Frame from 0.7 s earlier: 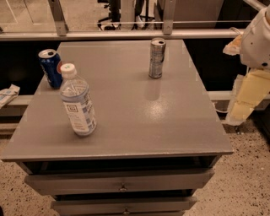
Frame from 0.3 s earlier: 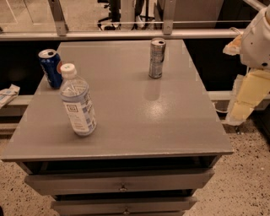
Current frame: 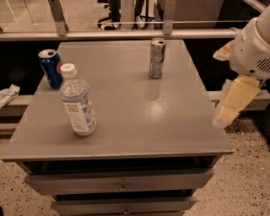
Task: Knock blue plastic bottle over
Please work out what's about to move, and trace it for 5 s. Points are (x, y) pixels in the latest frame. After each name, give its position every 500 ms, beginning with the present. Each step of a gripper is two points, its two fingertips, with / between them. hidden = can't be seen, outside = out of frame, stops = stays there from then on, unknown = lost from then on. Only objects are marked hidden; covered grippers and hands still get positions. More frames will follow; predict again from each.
clear plastic water bottle: (78, 103) (78, 103) (78, 103) (78, 103) (78, 103) (78, 103) (78, 103) (78, 103) (81, 103) (88, 99) (104, 86)
robot gripper: (216, 124)/(214, 57) (176, 134)/(181, 75) (151, 137)/(160, 80) (133, 136)/(144, 80) (114, 132)/(128, 75) (93, 129)/(109, 71) (70, 129)/(89, 71) (60, 132)/(79, 78) (58, 125)/(76, 85) (65, 115)/(80, 86) (83, 100)/(95, 75)

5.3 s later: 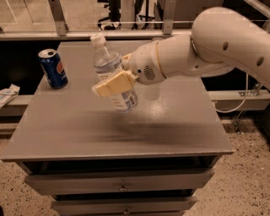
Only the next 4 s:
clear plastic water bottle: (114, 77) (117, 75) (113, 83) (109, 91) (106, 98) (107, 99) stops
robot gripper: (94, 90)/(105, 67) (99, 89)/(107, 68) (97, 99)/(103, 78) (96, 108)/(101, 86) (94, 113)/(99, 92) (92, 121)/(100, 87) (90, 130)/(100, 81) (94, 130)/(106, 80) (106, 128)/(120, 76)

